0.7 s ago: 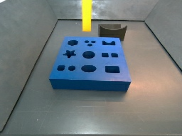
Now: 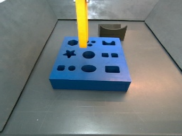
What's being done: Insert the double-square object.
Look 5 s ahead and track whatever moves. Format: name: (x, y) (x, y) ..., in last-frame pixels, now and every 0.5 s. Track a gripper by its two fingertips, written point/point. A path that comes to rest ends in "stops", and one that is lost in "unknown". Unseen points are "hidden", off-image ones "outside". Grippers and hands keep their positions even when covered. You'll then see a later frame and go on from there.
yellow double-square peg: (82, 18) (84, 20) (87, 22) (89, 24) (101, 25) (108, 23) (112, 23) (115, 25) (117, 27) (115, 29) (113, 32)
robot gripper: (87, 10)/(77, 10) (89, 12)/(80, 11) (91, 14)/(82, 13) (93, 16)/(85, 14) (105, 17)/(99, 14) (110, 14)/(107, 12) (113, 15)/(111, 12) (116, 17)/(115, 14) (118, 19)/(116, 16) (116, 22)/(115, 19) (115, 25)/(113, 22)

